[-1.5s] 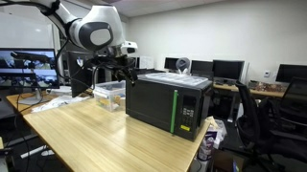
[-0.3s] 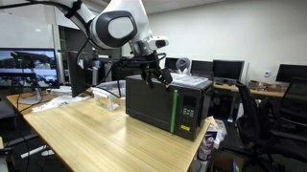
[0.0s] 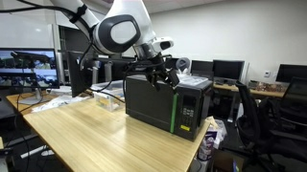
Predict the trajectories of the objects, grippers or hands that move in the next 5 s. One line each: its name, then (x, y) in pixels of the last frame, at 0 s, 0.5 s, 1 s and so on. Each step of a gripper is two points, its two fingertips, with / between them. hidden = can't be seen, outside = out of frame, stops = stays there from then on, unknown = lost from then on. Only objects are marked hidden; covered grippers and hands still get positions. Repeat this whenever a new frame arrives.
black robot gripper: (158, 90)/(175, 93) (159, 91)/(176, 94) (160, 93)/(176, 95) (160, 94)/(177, 96) (163, 93)/(180, 96) (165, 93)/(181, 96) (165, 94)/(182, 97) (165, 96)/(181, 99) (165, 96)/(181, 99) (166, 99)/(179, 102) (173, 101)/(177, 102)

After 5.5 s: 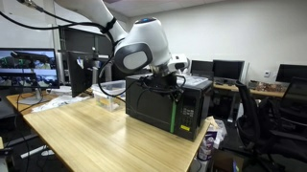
black microwave door with green handle: (151, 104) (150, 105) (149, 106) (148, 107) (146, 107) (145, 108) (144, 109) (143, 109) stops
black robot gripper: (173, 101)/(177, 102) (169, 103)/(172, 103) (165, 104)/(168, 105) (161, 106)/(165, 107) (159, 107)/(162, 108) (155, 108)/(159, 109) (152, 109)/(156, 110) (149, 110)/(153, 111) (146, 110)/(150, 111) (144, 111)/(148, 112) (141, 111)/(147, 113)

